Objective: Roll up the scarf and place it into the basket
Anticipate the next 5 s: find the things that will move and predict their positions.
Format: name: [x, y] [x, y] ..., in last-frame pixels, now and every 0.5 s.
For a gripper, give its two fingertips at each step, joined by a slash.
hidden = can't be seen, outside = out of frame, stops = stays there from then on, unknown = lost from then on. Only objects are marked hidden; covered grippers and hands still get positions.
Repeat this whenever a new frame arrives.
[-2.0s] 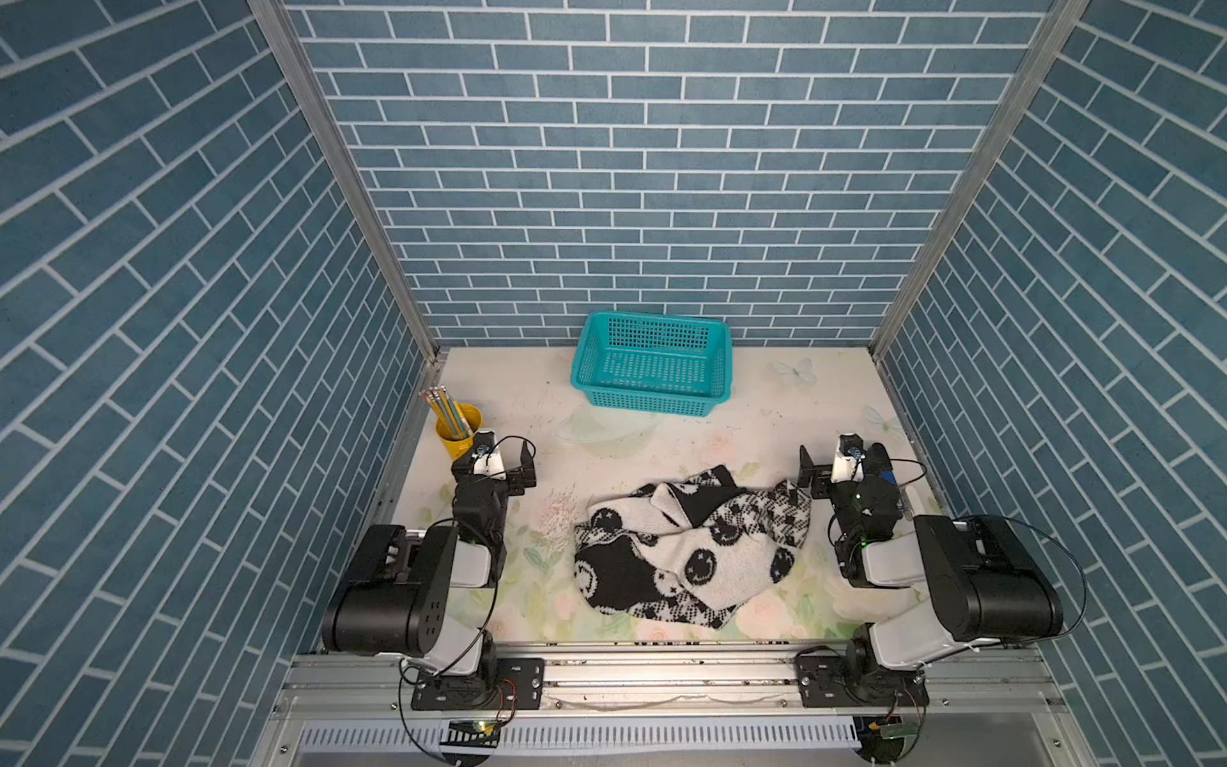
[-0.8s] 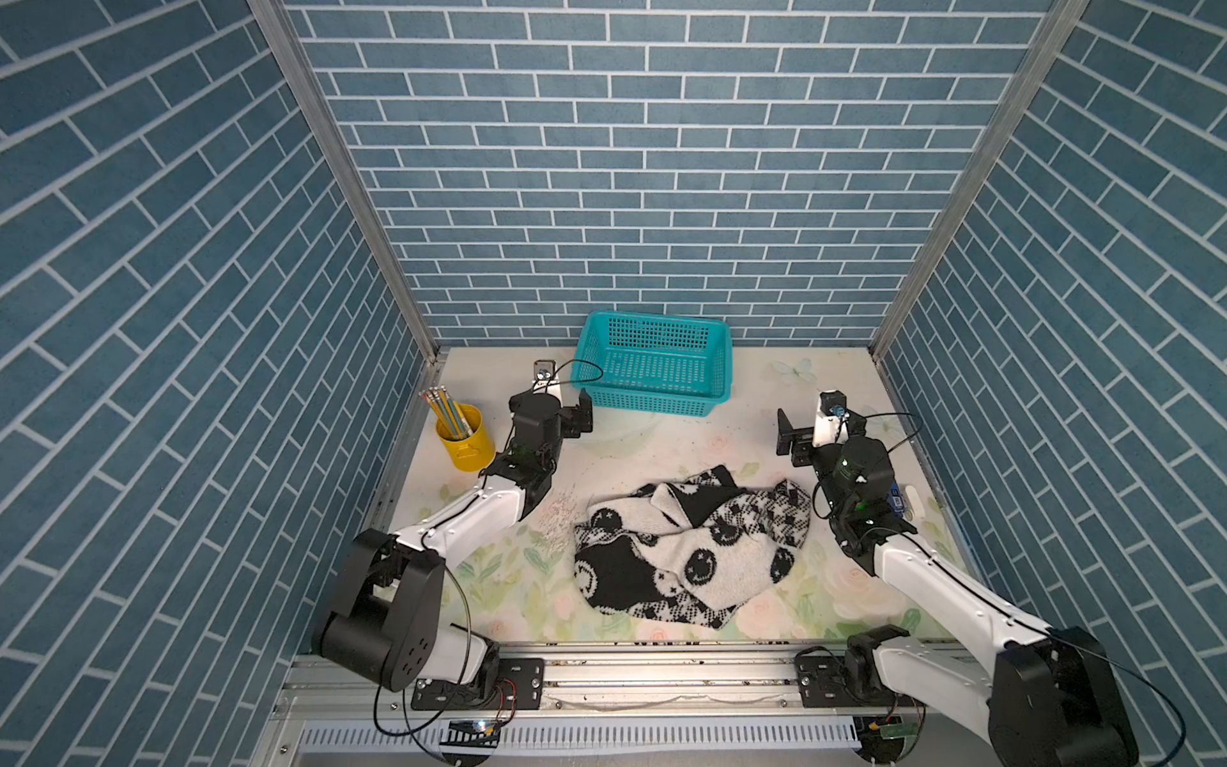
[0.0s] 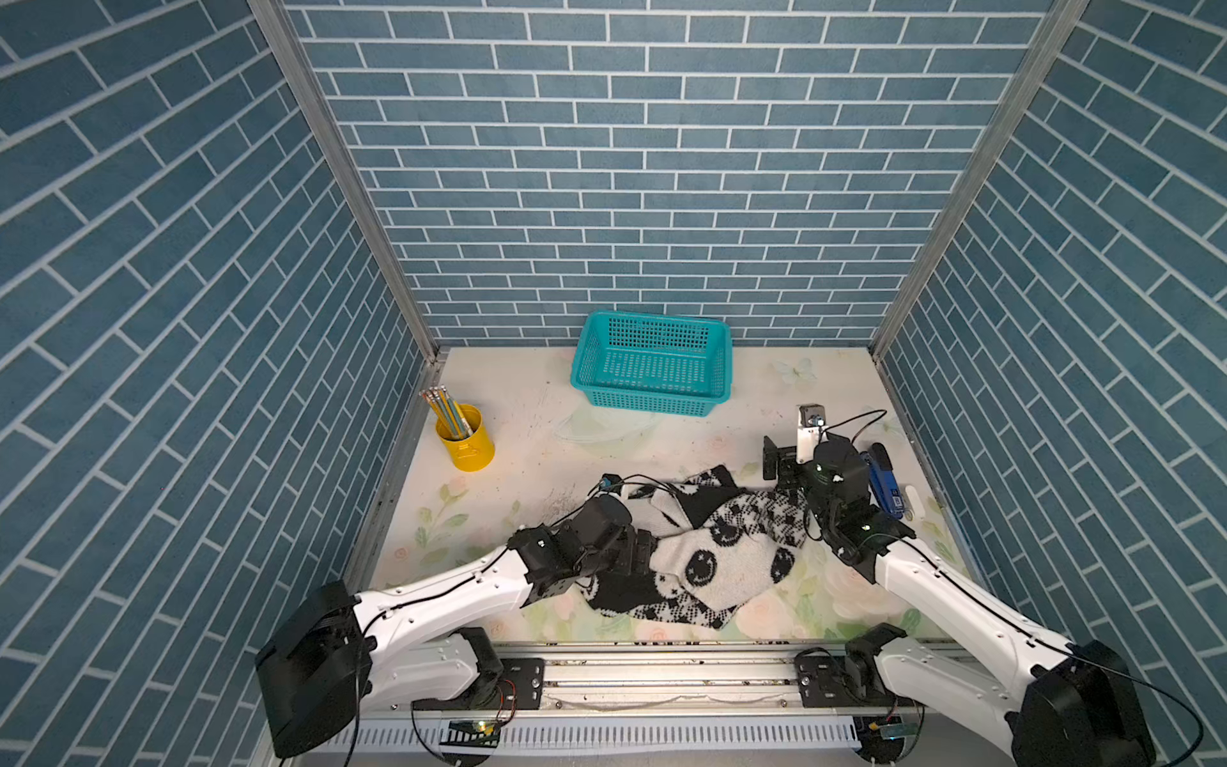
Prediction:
black and white smiley scarf: [692, 548] [694, 514] [663, 494] [641, 487] [621, 474] [617, 460] [621, 464] [617, 456] [619, 422] [694, 407] [696, 422]
left gripper: [625, 535]/[654, 546] [629, 430]/[637, 433] [588, 361]/[596, 365] [562, 326]/[570, 330] [550, 295]/[558, 299] [521, 242]/[529, 245] [546, 236]/[554, 240] [531, 209]/[539, 213] [497, 219]/[504, 222] [479, 232]/[487, 238] [445, 288]/[453, 291]
right gripper: [765, 435]/[828, 435] [759, 435]/[824, 435] [732, 452]/[784, 446] [717, 482]/[761, 466] [706, 518]/[740, 489] [700, 541]/[738, 508] [706, 568]/[742, 539] [715, 569]/[727, 562] [798, 458]/[805, 456] [999, 393]/[1007, 389] [765, 314]/[773, 313]

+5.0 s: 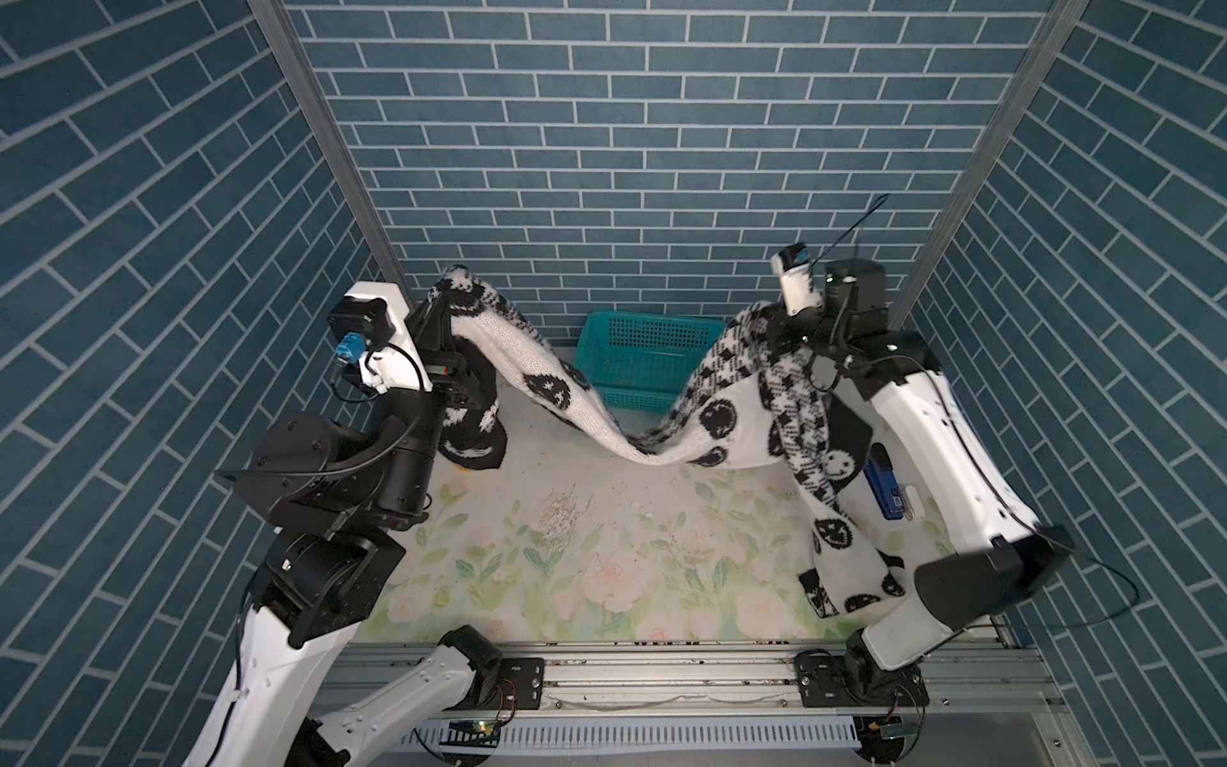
black and white smiley scarf: [696, 422] [669, 489] [652, 499] [646, 497] [629, 499] [677, 511] [676, 516] [668, 517] [677, 508] [696, 491] [713, 490]
left gripper: [445, 288]/[453, 291] [410, 318]/[418, 322] [431, 332]/[439, 336] [424, 322]/[431, 326] [364, 347]/[372, 351] [440, 420]/[447, 424] [453, 445]/[463, 450] [542, 448]/[566, 457] [487, 456]/[536, 473] [493, 477]/[534, 501] [512, 482]/[548, 506]
right gripper: [765, 314]/[773, 313] [738, 420]/[752, 401] [729, 548]/[734, 506] [771, 575]/[771, 541] [782, 454]/[788, 451] [855, 407]/[860, 403] [847, 402]/[852, 398] [853, 397]/[859, 393] [876, 372]/[882, 368] [937, 333]/[943, 329] [945, 339]/[951, 335]

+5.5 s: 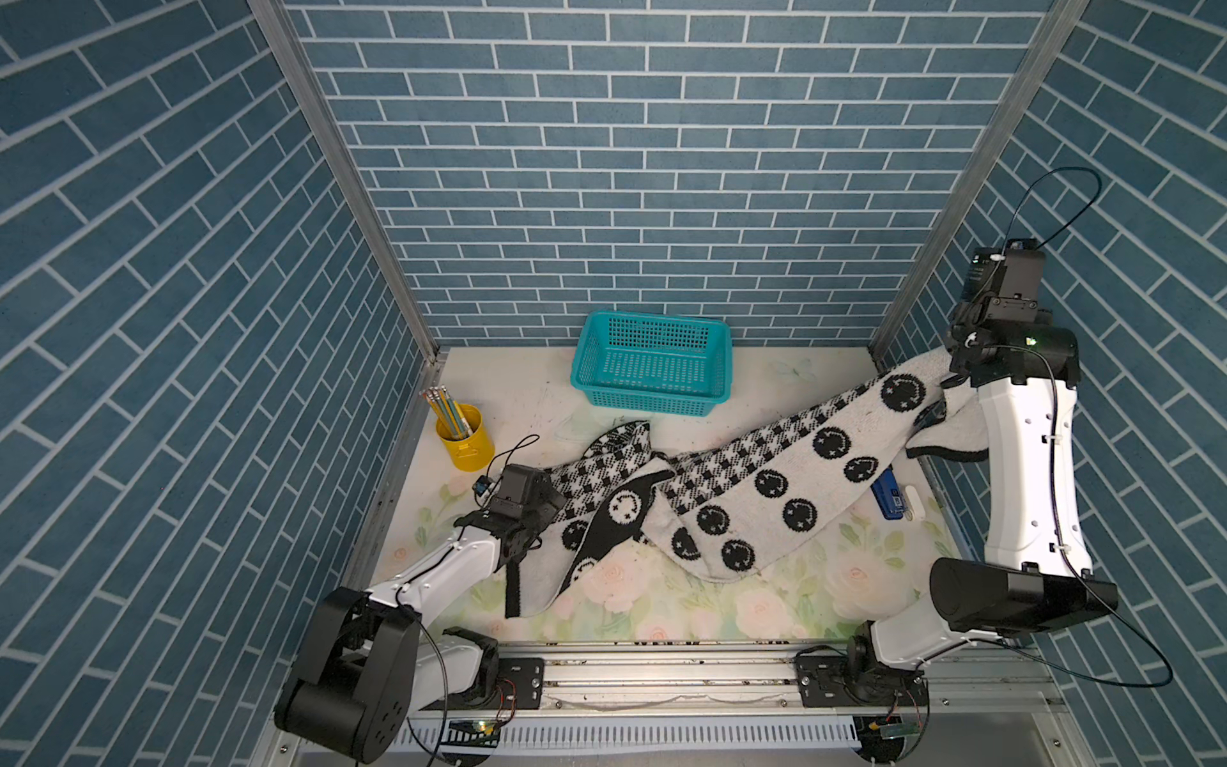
black and white smiley scarf: [730, 489] [729, 489] [729, 489] [726, 489] [700, 491] [693, 491] [667, 493] [615, 502] [594, 505] stops
left gripper: [531, 487]/[562, 510] [497, 489]/[523, 507] [541, 497]/[569, 505] [545, 502]/[553, 504] [484, 489]/[492, 491] [471, 478]/[479, 480] [437, 415]/[475, 416] [391, 365]/[447, 369] [436, 391]/[491, 393] [575, 447]/[621, 453] [666, 475]/[701, 484]
right gripper: [953, 345]/[959, 341] [978, 352]/[983, 348] [968, 350]/[974, 346] [962, 351]/[967, 347] [969, 342]/[975, 338] [985, 336]/[991, 332] [858, 353]/[865, 349] [635, 449]/[653, 449] [636, 476]/[663, 468] [712, 492]/[735, 473] [752, 506]/[760, 479]

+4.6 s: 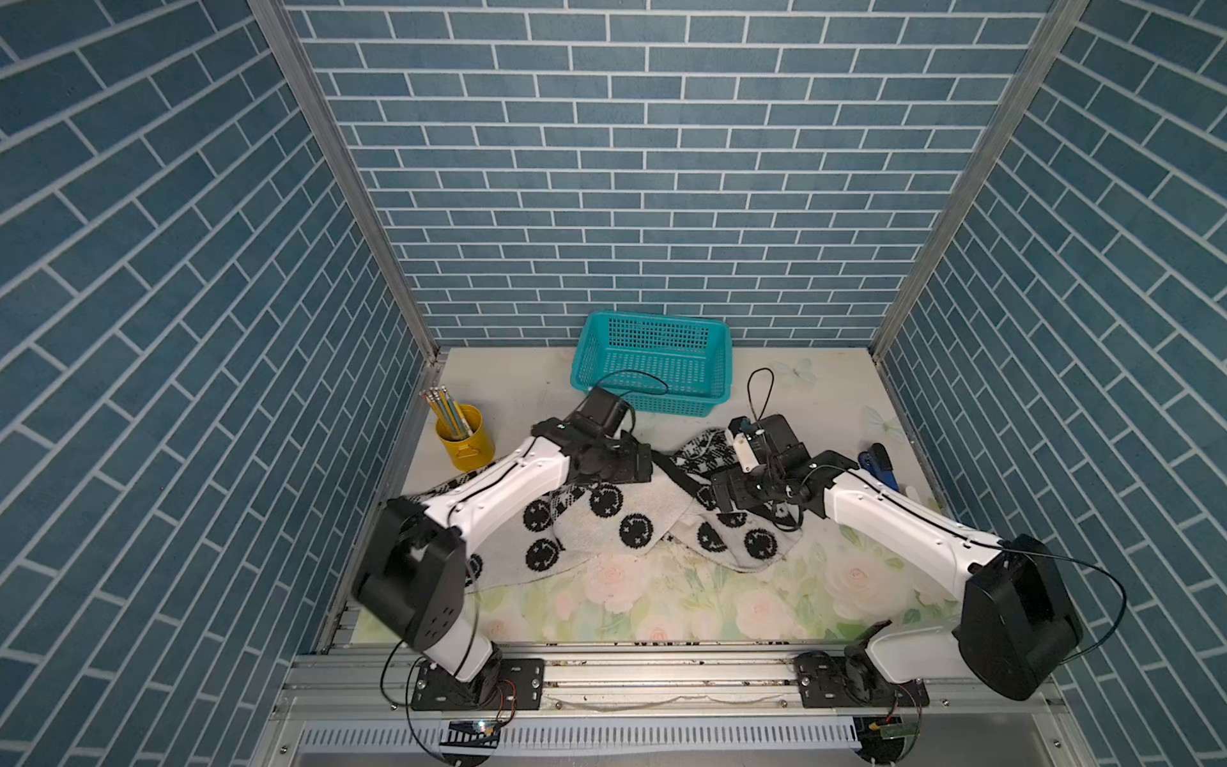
black and white smiley scarf: [596, 504] [596, 504] [596, 504] [589, 503] [589, 506] [589, 506] [589, 506] [591, 506] [615, 506] [635, 506] [635, 506]
left gripper: [608, 458]/[650, 466] [681, 479]/[713, 489] [665, 495]/[673, 497] [580, 495]/[589, 497] [525, 489]/[543, 492] [514, 466]/[552, 470] [510, 480]/[519, 482] [458, 483]/[466, 485] [483, 465]/[491, 467] [500, 453]/[509, 455] [487, 466]/[495, 468]
right gripper: [717, 504]/[738, 483] [761, 506]/[765, 477] [767, 502]/[773, 474] [755, 494]/[762, 467] [744, 488]/[751, 461] [738, 489]/[746, 462] [743, 485]/[748, 471] [765, 483]/[769, 476] [787, 464]/[792, 457] [787, 453]/[793, 446] [696, 472]/[702, 464]

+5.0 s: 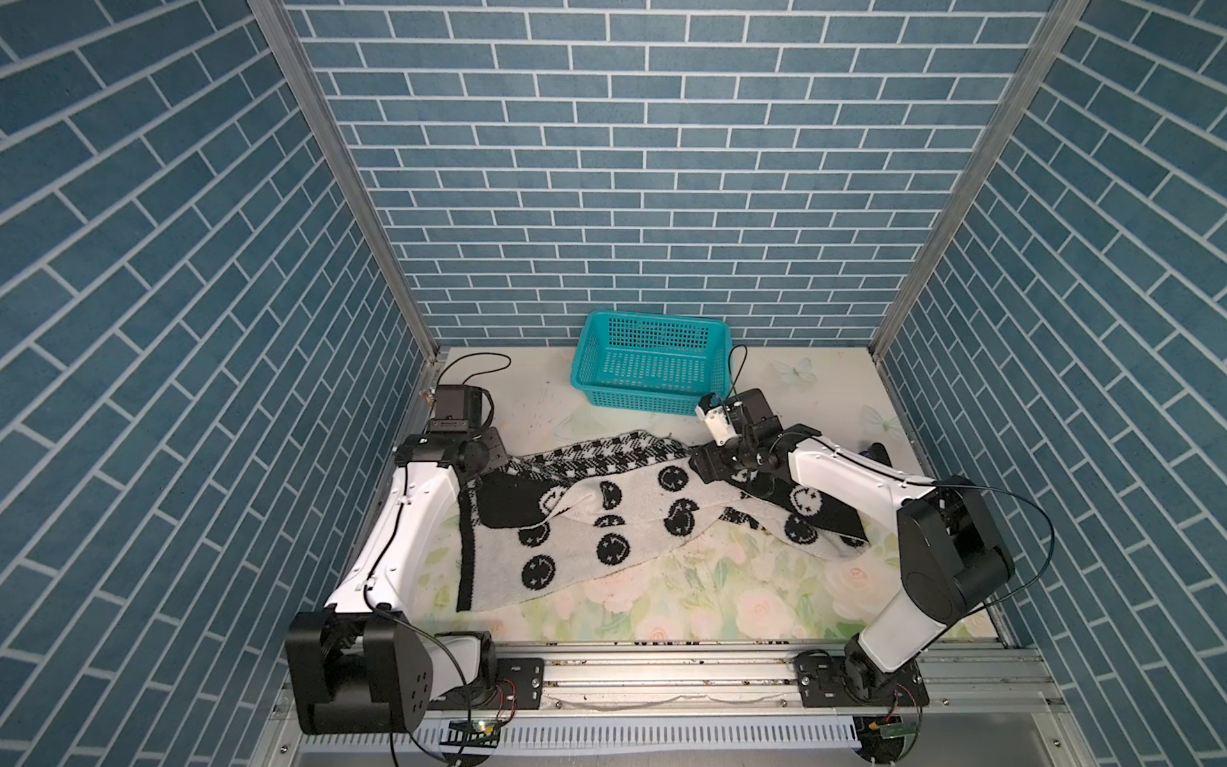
black and white smiley scarf: [635, 506] [635, 506] [632, 506] [630, 508] [634, 514] [635, 514] [632, 514] [631, 514] [660, 485] stops
left gripper: [487, 466]/[495, 468] [485, 466]/[493, 468] [480, 462]/[488, 464] [472, 457]/[480, 459] [464, 472]/[472, 474] [451, 489]/[459, 491] [430, 475]/[455, 475] [405, 453]/[460, 449] [426, 464]/[473, 458] [453, 461]/[499, 456] [451, 464]/[495, 456]
right gripper: [696, 472]/[702, 464] [696, 470]/[704, 464] [693, 498]/[700, 493] [693, 535]/[701, 531] [744, 506]/[752, 493] [801, 467]/[810, 445] [802, 470]/[810, 454] [796, 468]/[801, 460] [819, 389]/[824, 383] [731, 439]/[747, 429] [602, 558]/[629, 566]

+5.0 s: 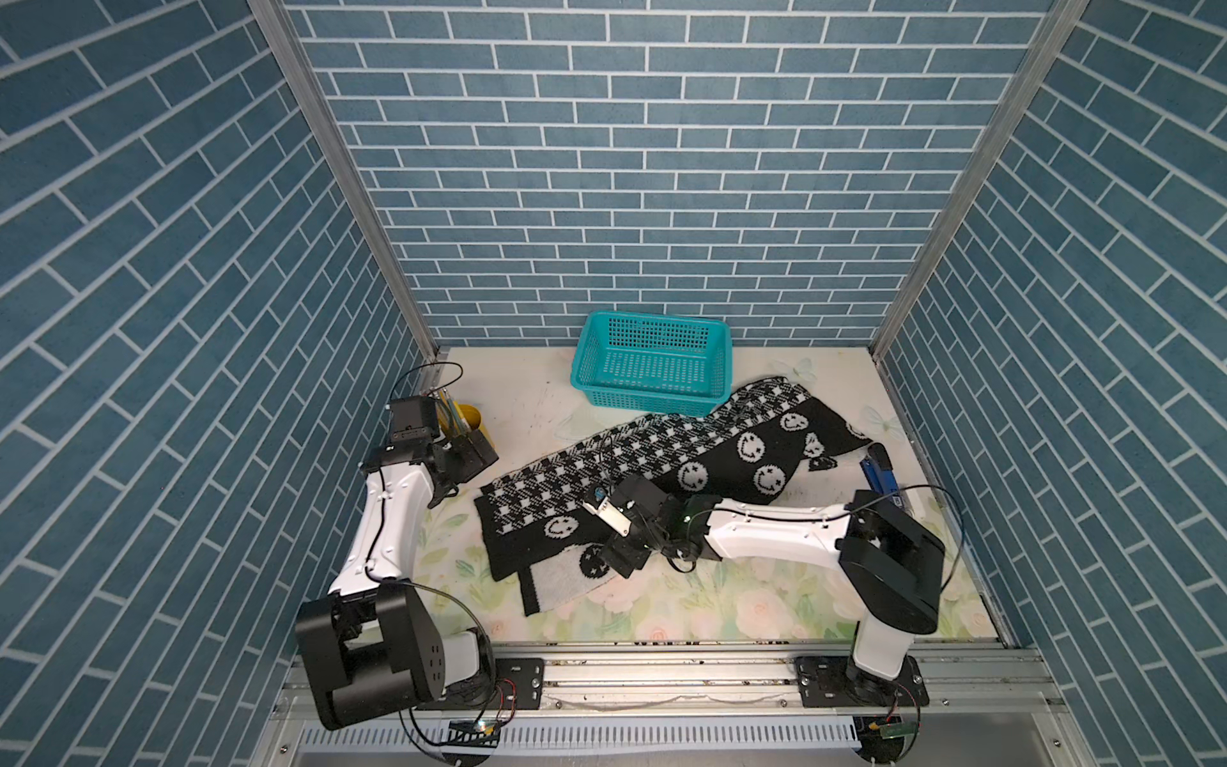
left gripper: [451, 464]/[495, 456] [451, 464]/[495, 456] [467, 472]/[507, 469] [498, 489]/[531, 498] [512, 501]/[539, 515] [517, 508]/[539, 518] [523, 509]/[538, 514] [520, 487]/[534, 491] [517, 484]/[540, 486] [508, 473]/[552, 467] [506, 479]/[550, 474]
right gripper: [602, 558]/[629, 566] [615, 539]/[627, 545] [642, 514]/[650, 520] [640, 530]/[658, 542] [632, 552]/[660, 570] [631, 556]/[658, 574] [635, 560]/[664, 579] [635, 558]/[664, 578] [627, 554]/[654, 573] [627, 549]/[649, 568] [652, 558]/[677, 583]

